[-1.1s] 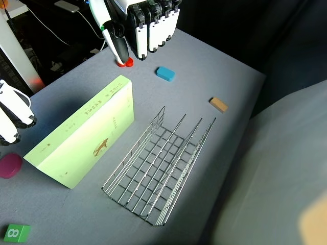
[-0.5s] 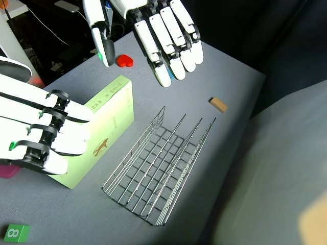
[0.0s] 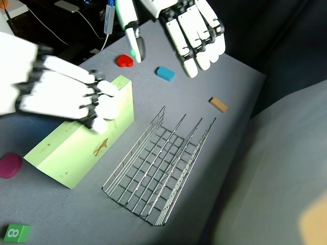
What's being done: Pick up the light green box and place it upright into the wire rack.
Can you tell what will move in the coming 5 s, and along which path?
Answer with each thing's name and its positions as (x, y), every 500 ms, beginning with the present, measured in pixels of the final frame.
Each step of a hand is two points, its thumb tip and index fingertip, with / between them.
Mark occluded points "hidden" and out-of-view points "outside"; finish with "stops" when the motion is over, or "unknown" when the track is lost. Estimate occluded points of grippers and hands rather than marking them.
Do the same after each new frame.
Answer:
light green box: (87, 131) (87, 131) (87, 131) (87, 131) (87, 131) (82, 131) (75, 124) (85, 121) (111, 124) (131, 129) (140, 136)
left robot hand: (54, 94)/(118, 91) (69, 102)/(128, 106) (78, 104)/(141, 106) (85, 108)/(136, 113) (90, 112)/(117, 113) (85, 109)/(111, 111) (75, 97)/(110, 100) (84, 85)/(126, 87) (115, 89)/(153, 91) (136, 96)/(170, 97) (143, 108)/(170, 106)
right robot hand: (140, 62)/(194, 77) (155, 56)/(206, 67) (165, 49)/(212, 58) (160, 51)/(204, 64) (161, 51)/(206, 65) (162, 51)/(206, 64) (162, 51)/(206, 64) (162, 50)/(206, 64) (162, 50)/(206, 63) (161, 51)/(206, 64) (159, 52)/(203, 66)

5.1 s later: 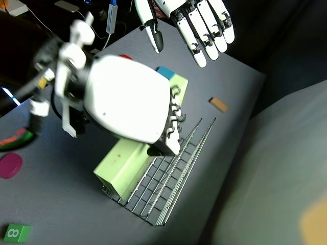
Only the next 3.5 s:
light green box: (142, 137) (145, 145) (144, 148) (144, 147) (145, 144) stops
left robot hand: (144, 110)/(170, 108) (149, 120)/(172, 117) (147, 124)/(169, 121) (146, 124)/(176, 125) (136, 121)/(186, 128) (103, 115)/(168, 118) (53, 115)/(118, 108) (20, 120)/(76, 104)
right robot hand: (159, 53)/(203, 67) (160, 52)/(204, 66) (153, 55)/(197, 71) (148, 57)/(192, 74) (143, 59)/(187, 78) (137, 62)/(182, 82) (130, 65)/(170, 81) (126, 67)/(155, 72)

